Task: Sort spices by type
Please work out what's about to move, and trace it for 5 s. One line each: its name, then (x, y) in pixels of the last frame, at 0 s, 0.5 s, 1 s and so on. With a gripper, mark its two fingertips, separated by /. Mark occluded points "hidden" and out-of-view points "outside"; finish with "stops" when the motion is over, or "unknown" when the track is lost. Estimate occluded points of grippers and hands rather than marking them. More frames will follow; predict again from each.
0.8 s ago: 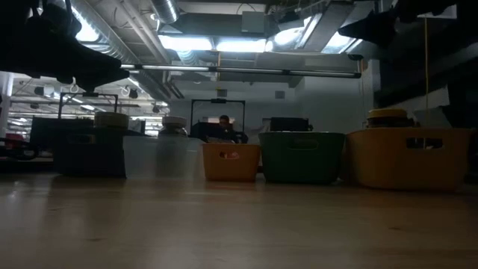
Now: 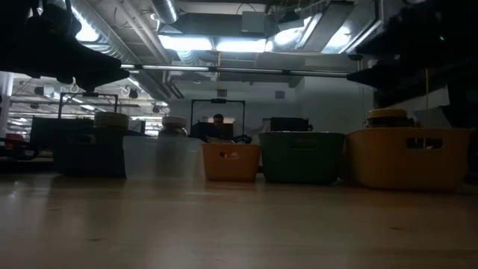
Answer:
robot's right gripper: (354, 47)/(347, 73) (371, 66)/(362, 88) (372, 84)/(363, 102) (366, 96)/(364, 106) stops

